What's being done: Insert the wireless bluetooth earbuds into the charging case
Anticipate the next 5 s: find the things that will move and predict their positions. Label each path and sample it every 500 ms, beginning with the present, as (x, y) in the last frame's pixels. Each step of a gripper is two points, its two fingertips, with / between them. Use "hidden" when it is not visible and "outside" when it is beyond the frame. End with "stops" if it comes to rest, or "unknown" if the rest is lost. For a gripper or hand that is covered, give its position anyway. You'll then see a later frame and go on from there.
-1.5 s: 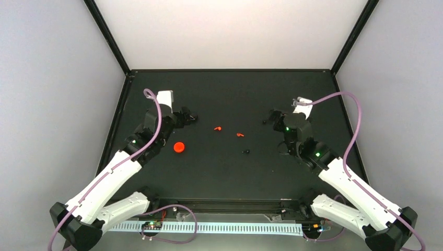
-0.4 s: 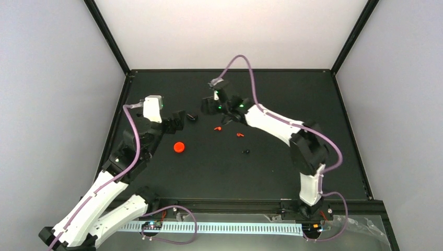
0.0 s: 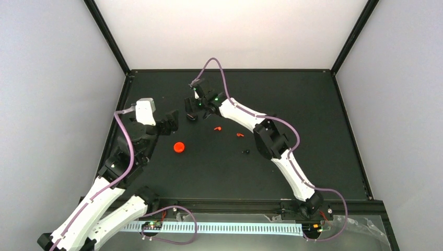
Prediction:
black charging case: (192, 117) (192, 117) (192, 117) hidden hidden hidden (233, 157) (232, 160) (230, 159) (228, 159) (225, 159)
right gripper: (186, 101)/(188, 113) (185, 105)/(188, 116) (184, 109)/(189, 120) (190, 113)/(195, 124) (201, 117)/(205, 127) (224, 139)/(227, 147) (232, 152)/(235, 159) (228, 157)/(234, 162) (234, 156)/(238, 164) (224, 157)/(228, 166) (219, 153)/(226, 160)

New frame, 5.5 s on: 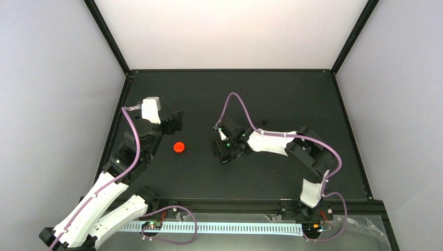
black charging case: (225, 158) (225, 159) hidden hidden hidden hidden (229, 146) (233, 144) (230, 149) (225, 150) (221, 150)
left gripper: (183, 111)/(182, 124) (183, 111)/(182, 124) (183, 111)/(182, 124) (183, 111)/(183, 125) (183, 112)/(183, 125) (186, 114)/(185, 127) (199, 123)/(194, 134) (217, 138)/(213, 144) (224, 144)/(222, 150) stops
right gripper: (215, 154)/(224, 162) (217, 160)/(223, 167) (216, 160)/(223, 167) (215, 160)/(223, 168) (214, 160)/(224, 169) (216, 158)/(225, 166) (226, 142)/(226, 149) (231, 140)/(230, 147) (228, 146)/(227, 153) (223, 147)/(223, 154) (223, 143)/(222, 154)

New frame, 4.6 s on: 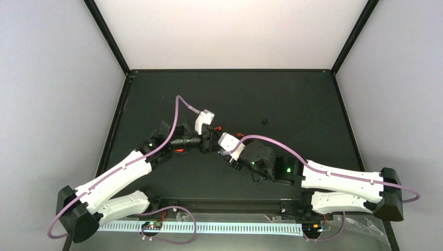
black charging case: (224, 150) (220, 149) (216, 148) (215, 149) (218, 150) stops
right gripper: (222, 147)/(222, 154) (223, 142)/(222, 154) (225, 138)/(223, 155) (224, 136)/(222, 157) (220, 142)/(219, 157) (219, 144)/(219, 155) (220, 144)/(220, 154) (219, 145)/(222, 152) (221, 142)/(224, 150) (229, 131)/(228, 143) (226, 133)/(226, 146)

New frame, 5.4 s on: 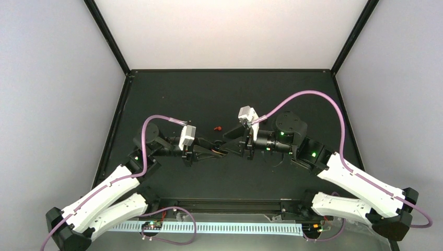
right gripper: (223, 136)/(224, 149) (220, 140)/(226, 146) (223, 137)/(227, 143) (224, 136)/(228, 142) (224, 136)/(229, 142) (224, 136)/(230, 141) (225, 136)/(230, 142) (226, 137)/(230, 143) (228, 134)/(229, 143) (230, 130)/(228, 144) (237, 127)/(238, 138)

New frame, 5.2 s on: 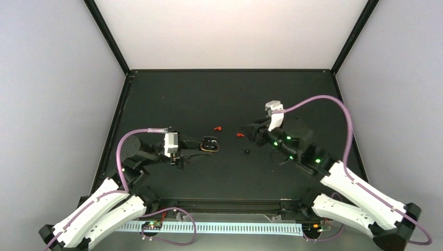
black charging case: (210, 144) (207, 145) (205, 144) (204, 144) (205, 144) (205, 145) (204, 145) stops
black earbud: (246, 151) (246, 151) (246, 151) (245, 152) (243, 153) (242, 154) (240, 154) (238, 155) stops
left gripper: (210, 145)/(210, 154) (206, 146)/(208, 154) (204, 145)/(206, 153) (204, 145)/(206, 153) (204, 145)/(207, 154) (203, 146)/(207, 154) (203, 147)/(206, 155) stops
right gripper: (241, 126)/(244, 135) (246, 144)/(250, 150) (245, 147)/(249, 152) (243, 148)/(248, 153) (240, 148)/(245, 153) (239, 150)/(244, 154) (237, 151)/(242, 155) (233, 151)/(239, 155) (231, 152)/(238, 155) (229, 154)/(237, 156) (226, 155)/(235, 156)

